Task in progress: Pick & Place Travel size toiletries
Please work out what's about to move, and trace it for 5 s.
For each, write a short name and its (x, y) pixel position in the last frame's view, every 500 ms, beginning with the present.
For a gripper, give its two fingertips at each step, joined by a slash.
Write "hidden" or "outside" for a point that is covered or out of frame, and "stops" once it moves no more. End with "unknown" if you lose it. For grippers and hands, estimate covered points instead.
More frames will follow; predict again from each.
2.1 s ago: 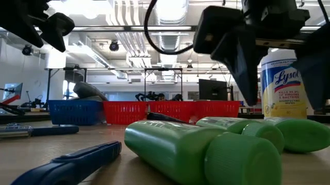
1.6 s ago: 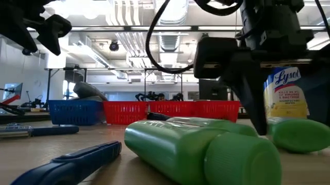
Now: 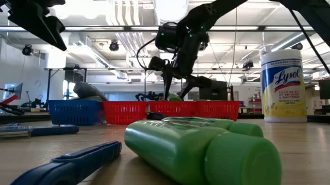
green travel bottle: (175, 100) (172, 119) (172, 119) hidden (172, 119) stops
green travel bottle: (212, 132) (212, 132) (212, 132) (211, 132) (193, 95) (179, 84) (177, 103) (175, 110) (174, 117) stops
green travel bottle: (202, 154) (202, 154) (202, 154) (193, 154) (168, 153) (162, 153) (162, 153) (162, 153) (162, 153) (166, 146) (164, 89)
blue disposable razor: (65, 166) (65, 166) (65, 166) (51, 168) (30, 168) stops
robot's left gripper: (65, 47)/(55, 41) (61, 48)/(51, 43) (60, 47)/(47, 42) (59, 48)/(46, 42) (59, 49)/(46, 43) (61, 49)/(49, 44) (61, 49)/(49, 43) (61, 48)/(49, 44) (57, 51)/(42, 45) (55, 53)/(39, 48) (53, 54)/(37, 49)
robot's right gripper: (164, 98)/(175, 102) (168, 67)/(187, 78) (196, 77)/(225, 96) (180, 137)/(213, 141) (200, 126)/(207, 125) (155, 80)/(164, 83) (163, 91)/(179, 94) (174, 40)/(174, 59) (165, 54)/(150, 88) (184, 172)/(179, 150) (171, 105)/(176, 105)

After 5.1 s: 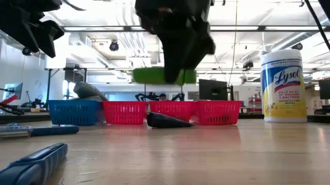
green travel bottle: (164, 76) (172, 89) (171, 100) (170, 112) hidden (170, 117) stops
small black tube: (168, 121) (168, 121) (168, 121) (168, 121) (168, 121) (173, 109) (199, 85) (211, 110) (213, 118) stops
blue disposable razor: (11, 132) (11, 132) (11, 132) (11, 132) (11, 132) (11, 132) (11, 132) (11, 132) (11, 132) (11, 132) (22, 126)
robot's left gripper: (53, 54)/(37, 49) (55, 54)/(40, 49) (55, 54)/(40, 49) (56, 53)/(41, 49) (56, 54)/(42, 49) (56, 54)/(42, 49) (57, 54)/(42, 49) (54, 53)/(36, 48) (30, 79)/outside (26, 126)/outside (23, 137)/(14, 138)
robot's right gripper: (170, 85)/(178, 87) (162, 90)/(175, 95) (157, 72)/(175, 83) (163, 91)/(157, 91) (160, 121)/(153, 116) (161, 121)/(158, 120) (188, 75)/(194, 77) (195, 99)/(210, 102) (191, 64)/(208, 72) (202, 44)/(218, 55) outside

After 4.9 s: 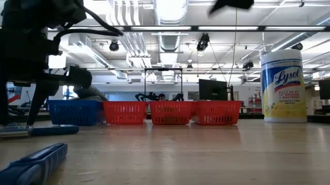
blue disposable razor: (11, 132) (64, 101) (119, 61) (131, 82) (140, 93) (140, 97) (131, 95) (130, 106) (128, 119) stops
blue disposable razor: (41, 130) (31, 131) stops
robot's left gripper: (23, 141)/(2, 143) (61, 103)/(58, 103) (121, 64)/(121, 62) (132, 86)/(133, 85) (137, 92)/(139, 91) (141, 93)/(142, 92) (130, 98)/(132, 97) (130, 99)/(135, 97) (131, 91)/(140, 86) (119, 68)/(128, 63) (117, 66)/(125, 62)
robot's right gripper: outside/(210, 19) outside outside outside outside outside (265, 8)/(262, 11) (269, 19)/(264, 25) (271, 17)/(262, 26) (277, 12)/(265, 24) (266, 22)/(257, 34)

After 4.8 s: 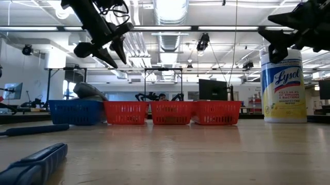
blue disposable razor: (31, 131) (31, 131) (31, 131) (31, 131) (31, 131) (32, 131) (38, 130) (104, 78) (124, 93) (125, 115) (125, 119)
robot's left gripper: (117, 66)/(125, 62) (117, 66)/(125, 62) (118, 67)/(125, 63) (63, 74)/(70, 70) (28, 98)/(45, 94) (28, 134)/(41, 137) (43, 139)/(44, 139) (122, 65)/(123, 65) (133, 93)/(134, 92) (128, 96)/(137, 93) (100, 54)/(80, 51)
robot's right gripper: (267, 19)/(258, 32) (260, 28)/(253, 40) (256, 46)/(251, 52) (255, 48)/(252, 51) (254, 48)/(253, 50) (254, 48)/(253, 50) (255, 47)/(252, 51) stops

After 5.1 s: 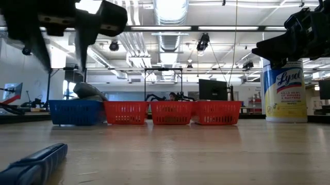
blue disposable razor: (29, 168) (29, 168) (26, 169) (89, 137) (133, 64) (127, 99) (127, 118) stops
robot's left gripper: (87, 65)/(59, 66) (83, 87)/(17, 96) (71, 174)/outside (84, 130)/(78, 131) (128, 64)/(130, 62) (126, 94)/(130, 92) (133, 63)/(139, 59) (107, 30)/(108, 25) (99, 27)/(97, 20) (86, 23)/(83, 16) (83, 22)/(80, 16)

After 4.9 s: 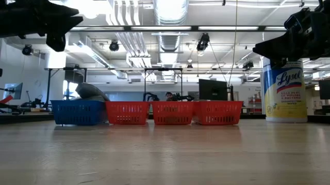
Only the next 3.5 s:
robot's left gripper: (84, 24)/(81, 18) (85, 34)/(82, 29) (86, 46)/(84, 42) stops
robot's right gripper: (255, 48)/(252, 51) (254, 49)/(253, 50) (255, 48)/(252, 51) (255, 47)/(252, 51) (256, 46)/(251, 52) (264, 42)/(256, 50) (263, 45)/(255, 54) (262, 46)/(256, 53)

